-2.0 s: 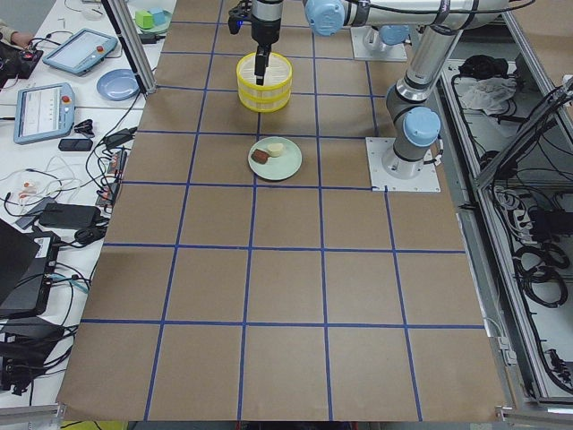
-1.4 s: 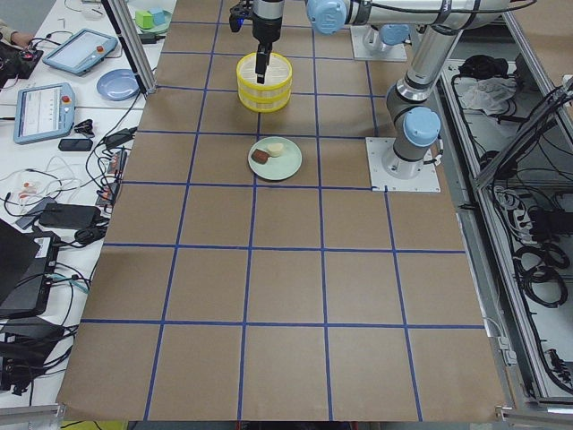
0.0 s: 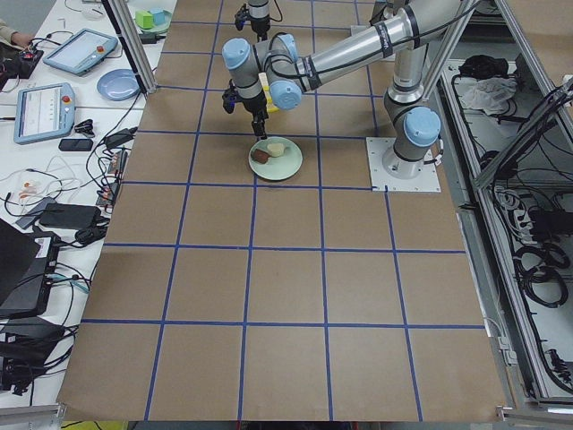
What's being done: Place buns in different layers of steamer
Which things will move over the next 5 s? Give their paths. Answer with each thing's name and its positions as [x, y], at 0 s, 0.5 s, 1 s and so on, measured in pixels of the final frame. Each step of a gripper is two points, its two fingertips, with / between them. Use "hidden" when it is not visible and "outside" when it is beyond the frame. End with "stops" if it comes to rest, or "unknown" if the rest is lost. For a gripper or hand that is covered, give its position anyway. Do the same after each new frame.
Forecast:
yellow steamer tier: [264, 75] [260, 55] [263, 21] [280, 1] [285, 0] [285, 0] [285, 0] [286, 1] [286, 1] [269, 20] [263, 39]
cream-white bun: [276, 149] [276, 149] [276, 149] [274, 148] [265, 139] [255, 105] [249, 92] [246, 87] [242, 83] hidden hidden
robot's left gripper: [266, 140]/[267, 121] [273, 149]/[272, 130] [275, 154]/[274, 137] [276, 151]/[275, 145] [267, 143]/[266, 141] [255, 113]/[255, 112] [250, 80]/[250, 79] [253, 74]/[251, 68] [252, 82]/[246, 63] [239, 108]/[236, 88] [238, 141]/[244, 123]
robot's right gripper: [264, 61]/[265, 55] [263, 50]/[263, 49] [267, 6]/[268, 5] outside outside outside outside outside outside [269, 7]/[269, 6] [260, 51]/[261, 49]

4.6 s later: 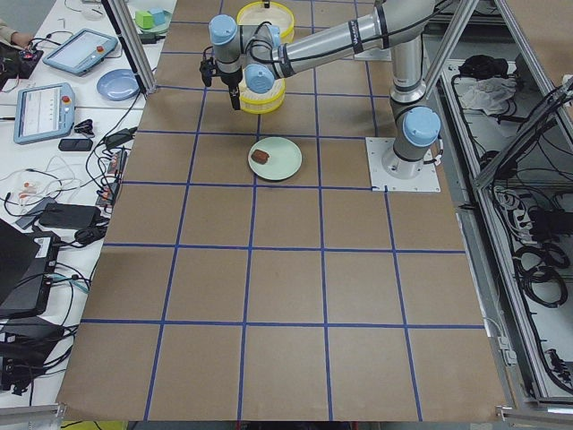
yellow steamer tier: [265, 24] [262, 43] [259, 62] [256, 76] [254, 74] [254, 74] [256, 76] stops
brown bun: [260, 156] [260, 156] [260, 156] [259, 155] [255, 151] [250, 139] [247, 114] [247, 80] [252, 74] [258, 67] hidden
robot's left gripper: [237, 115]/[236, 96] [241, 146]/[248, 128] [256, 159]/[265, 140] [260, 161]/[268, 147] [259, 154]/[261, 151] [251, 142]/[252, 140] [249, 121]/[249, 119] [250, 85]/[250, 83] [255, 66]/[254, 64] [261, 67]/[261, 65] [264, 69]/[260, 58]
robot's right gripper: [266, 18]/[266, 17] [260, 54]/[260, 53] [260, 62]/[260, 61] [259, 61]/[259, 60] [257, 58]/[257, 56] [257, 57]/[257, 56] [258, 58]/[258, 57] [258, 57]/[258, 55] [259, 57]/[259, 55] [261, 58]/[261, 55] [259, 42]/[259, 30]

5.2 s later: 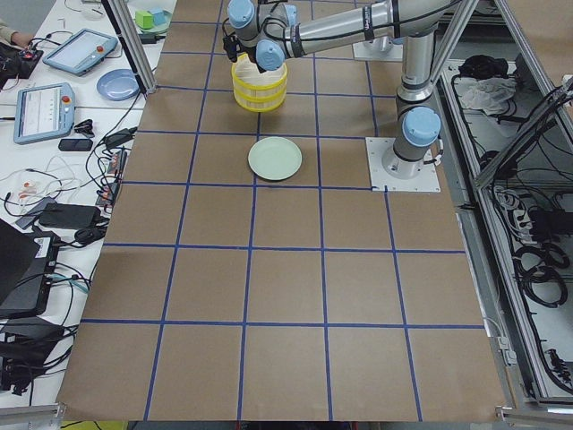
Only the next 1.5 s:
robot's left gripper: [264, 71]/[258, 54] [262, 71]/[255, 50] [252, 81]/[249, 61] [252, 98]/[254, 79]
robot's right gripper: [260, 27]/[262, 13] outside outside outside

